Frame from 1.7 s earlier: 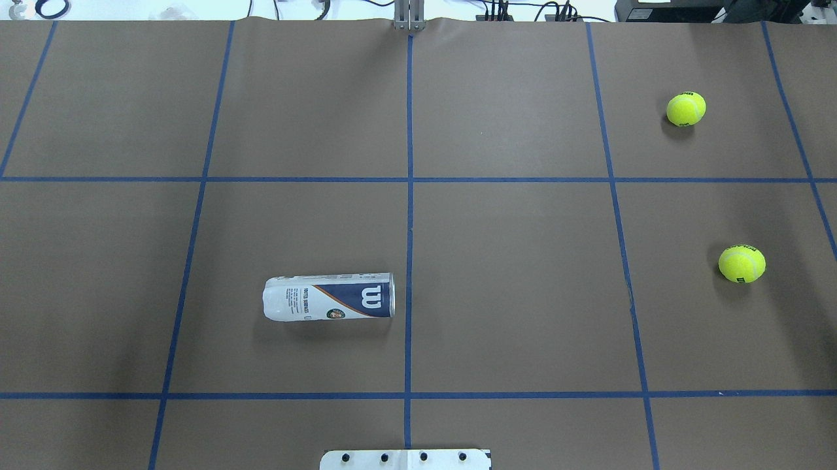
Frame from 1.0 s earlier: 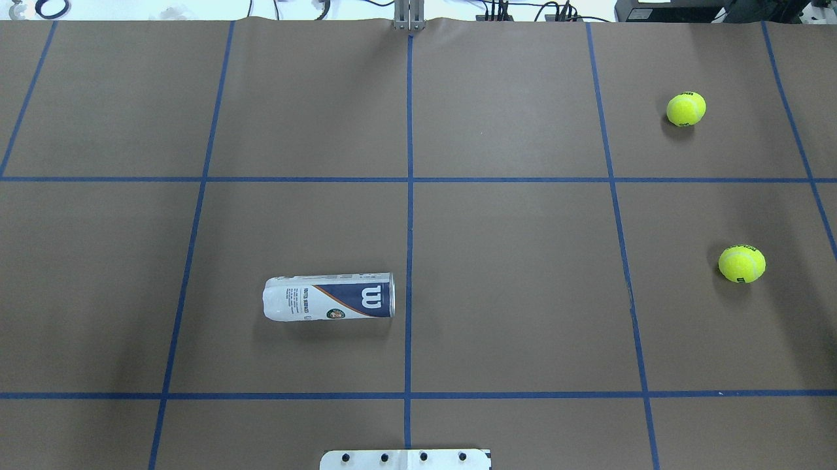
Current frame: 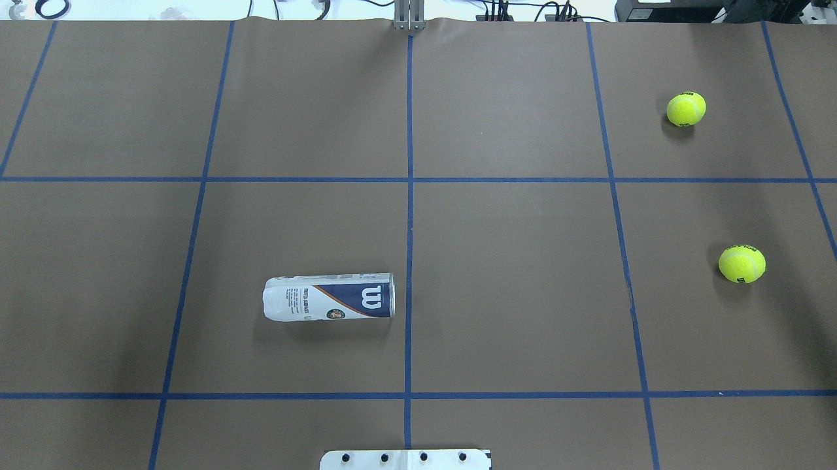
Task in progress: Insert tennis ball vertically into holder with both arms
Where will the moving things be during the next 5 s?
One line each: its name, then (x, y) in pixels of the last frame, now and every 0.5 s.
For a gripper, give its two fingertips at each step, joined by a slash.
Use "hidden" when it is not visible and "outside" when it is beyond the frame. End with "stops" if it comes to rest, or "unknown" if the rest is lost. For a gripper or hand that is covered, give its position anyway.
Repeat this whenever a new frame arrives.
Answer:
robot's left gripper: outside outside outside outside outside (36, 55)/(62, 101) (158, 79)/(174, 126) (267, 131)/(278, 179) (326, 177)/(335, 224) (345, 192)/(350, 241) (359, 206)/(361, 257)

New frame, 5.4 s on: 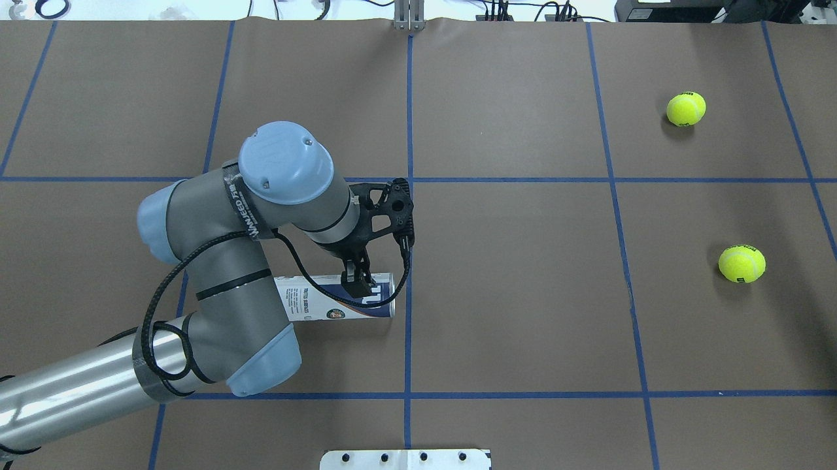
Wilson tennis ball can: (330, 296) (330, 296) (330, 296) (330, 296) (330, 296) (330, 296) (330, 296) (332, 296) (342, 292) (380, 273) (442, 242)
robot's left gripper: (366, 233)/(369, 284) (375, 255)/(377, 307) (380, 264)/(381, 316) (384, 265)/(385, 316) (387, 266)/(388, 315) (385, 270)/(386, 319) (383, 272)/(384, 319) (383, 275)/(384, 318) (394, 272)/(395, 313) (436, 247)/(436, 294) (500, 212)/(505, 267)

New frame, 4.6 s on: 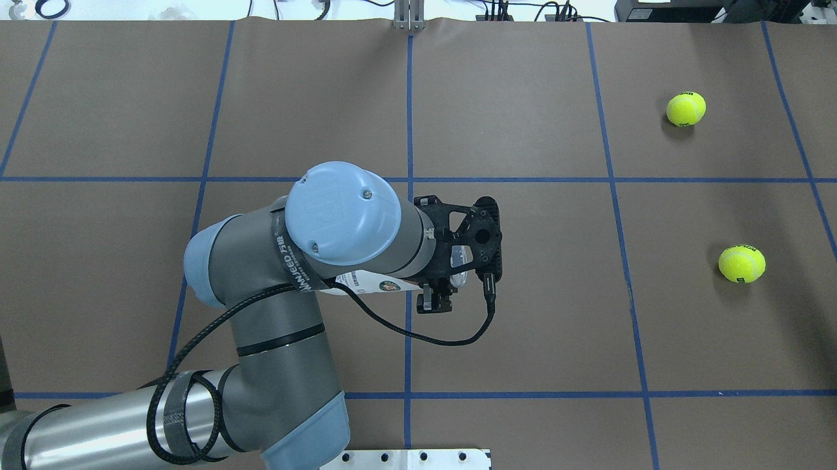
Wilson tennis ball can: (390, 268) (455, 235) (517, 202) (487, 175) (448, 155) (430, 160) (408, 152) (397, 162) (392, 170) stops
robot's left gripper: (450, 239)/(451, 287) (514, 205)/(519, 261) (541, 164)/(552, 223) (504, 123)/(526, 176) (450, 107)/(482, 149) (426, 115)/(459, 150) (398, 106)/(431, 138) (389, 122)/(421, 155) (388, 125)/(422, 159) (385, 126)/(420, 163) (381, 129)/(416, 165)

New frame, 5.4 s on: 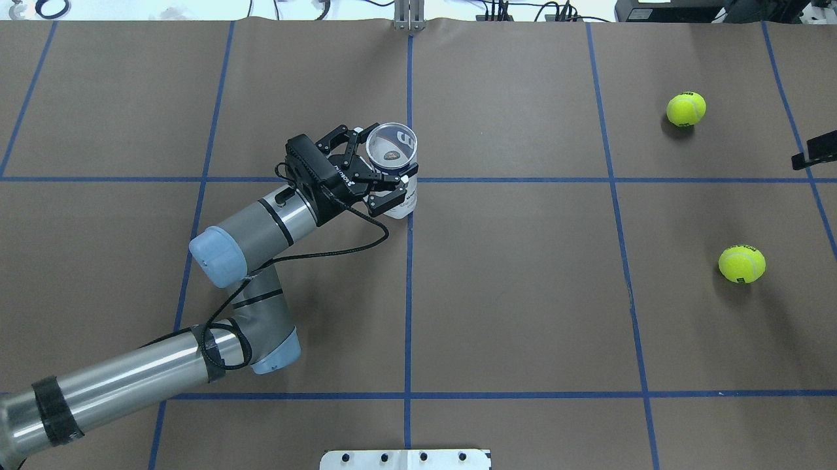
yellow tennis ball: (741, 264) (741, 264) (742, 264) (742, 264) (743, 264) (740, 261) (712, 240) (656, 197) (575, 151) (497, 133) (419, 116)
robot's right gripper: (798, 164)/outside (742, 205)/(791, 211) (725, 241)/(777, 244) (722, 258)/(774, 258) (723, 262)/(773, 261) (723, 262)/(761, 261) (699, 243)/(734, 242) (646, 197)/(679, 199) (554, 137)/(588, 148) (470, 117)/(508, 134) (400, 101)/(441, 120)

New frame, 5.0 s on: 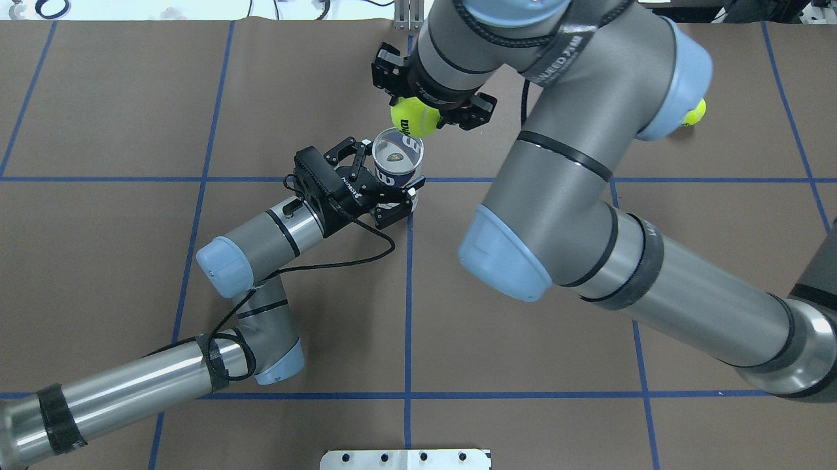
yellow tennis ball: (416, 115) (388, 114) (393, 126) (397, 143) (395, 162) hidden hidden hidden hidden hidden hidden
robot's left gripper: (389, 141)/(423, 178) (390, 141)/(424, 178) (390, 141)/(424, 178) (389, 141)/(424, 178) (389, 141)/(424, 178) (389, 141)/(424, 178) (387, 135)/(422, 172) (379, 123)/(414, 160) stops
robot's right gripper: (397, 100)/(438, 120) (367, 100)/(407, 118) (380, 113)/(419, 130) (379, 124)/(419, 140) (369, 120)/(427, 143) (376, 118)/(436, 138) (434, 91)/(494, 105) (482, 71)/(541, 80) (588, 54)/(645, 54) (650, 52)/(698, 47) (682, 85)/(724, 77)

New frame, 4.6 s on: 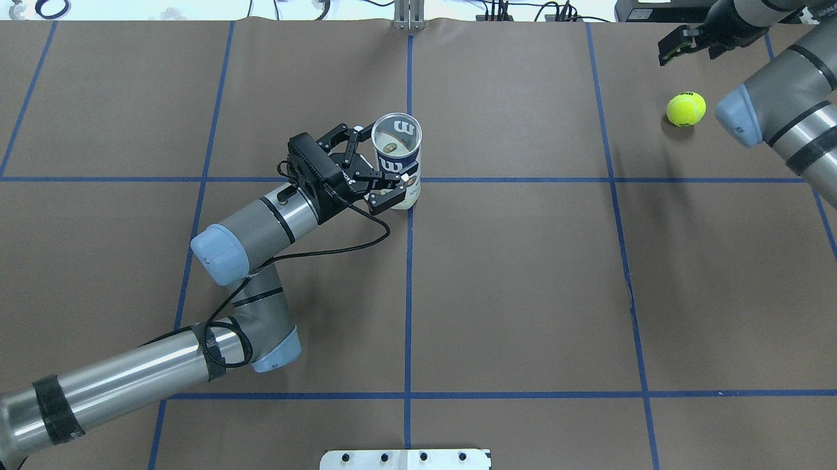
yellow tennis ball: (685, 108) (685, 108) (685, 108) (684, 108) (677, 106) (618, 91) (531, 85) (443, 101) (401, 120) stops
robot's right gripper: (661, 60)/(707, 54) (682, 87)/(724, 80) (671, 99)/(712, 93) (663, 113)/(704, 106) (661, 110)/(691, 105) (601, 88)/(631, 90) (504, 78)/(534, 89) (417, 87)/(455, 105) (376, 118)/(418, 136) (381, 121)/(423, 136) (373, 116)/(415, 130)

